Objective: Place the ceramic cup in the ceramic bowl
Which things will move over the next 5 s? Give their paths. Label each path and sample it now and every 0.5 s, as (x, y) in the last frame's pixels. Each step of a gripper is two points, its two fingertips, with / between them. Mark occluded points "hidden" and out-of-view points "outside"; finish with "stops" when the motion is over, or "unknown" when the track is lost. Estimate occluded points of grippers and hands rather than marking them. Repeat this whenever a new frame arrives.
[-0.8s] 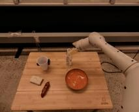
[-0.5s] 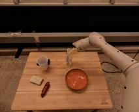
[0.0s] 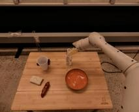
robot's right gripper: (67, 55)/(72, 45) (67, 55)/(72, 45) (67, 55)/(72, 45) (67, 55)/(71, 45) (62, 56)/(64, 44) (53, 62)/(51, 47) (50, 70)/(45, 56) (49, 72)/(43, 60) (47, 72)/(41, 60) (47, 72)/(42, 63) (46, 68)/(44, 66)

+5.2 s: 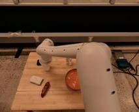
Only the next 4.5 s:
white cup: (45, 63) (46, 60) (57, 58) (69, 59) (75, 62) (77, 66) (79, 71) (79, 73) (79, 74) (79, 74)
robot's right gripper: (46, 67)/(45, 66) (47, 63)/(47, 62) (59, 62)/(59, 61) (72, 63)/(72, 62) (78, 68)/(78, 67) (80, 71)/(80, 70) (81, 78)/(77, 70) (82, 81)/(77, 67) (82, 78)/(77, 64) (80, 74)/(75, 59)

